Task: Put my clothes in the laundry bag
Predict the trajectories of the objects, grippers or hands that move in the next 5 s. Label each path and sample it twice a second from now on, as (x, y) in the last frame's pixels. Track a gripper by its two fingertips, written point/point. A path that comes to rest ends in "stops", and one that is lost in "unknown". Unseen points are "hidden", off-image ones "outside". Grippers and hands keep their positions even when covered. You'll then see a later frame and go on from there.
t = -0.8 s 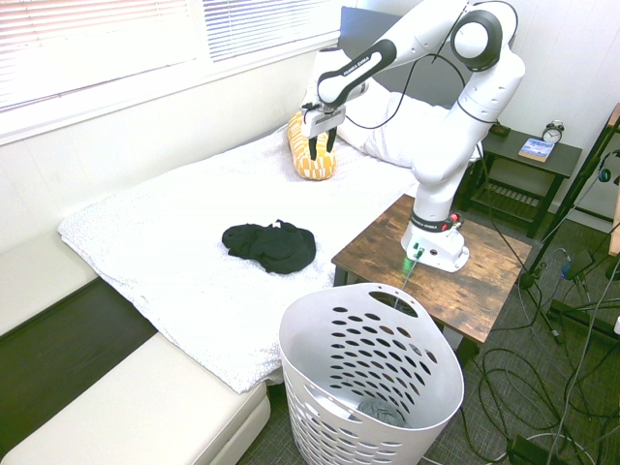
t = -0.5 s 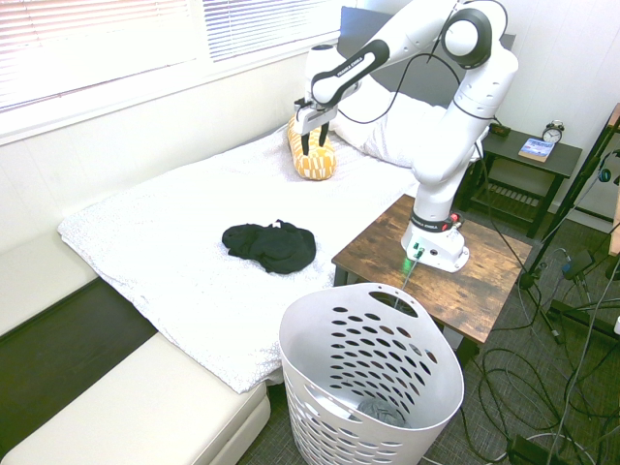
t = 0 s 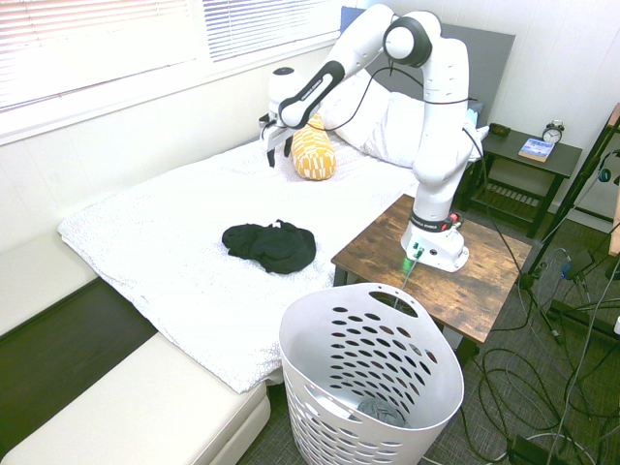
black garment: (272, 246) (272, 246) (272, 246) (272, 246) (273, 246) (271, 243) (268, 240) (252, 211) (254, 184) (291, 171) (329, 191)
robot gripper: (272, 167)/(287, 157) (246, 208)/(261, 199) (245, 231)/(259, 221) (247, 248)/(259, 238) (250, 245)/(260, 236) (243, 226)/(250, 221) (235, 208)/(239, 205) (229, 147)/(233, 144) (242, 90)/(244, 86) (287, 51)/(286, 47) (335, 67)/(330, 63)

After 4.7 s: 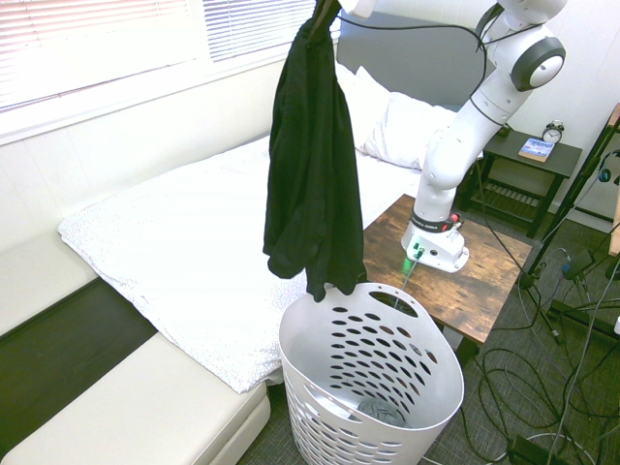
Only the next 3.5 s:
black garment: (314, 169) (342, 211) (371, 254) (355, 276) (355, 284) stops
robot gripper: (314, 38)/(311, 34) (353, 93)/(347, 88) (391, 147)/(384, 142) (369, 197)/(363, 190) (371, 206)/(365, 198) (374, 212)/(360, 195) (374, 217)/(356, 193) (373, 219)/(354, 194)

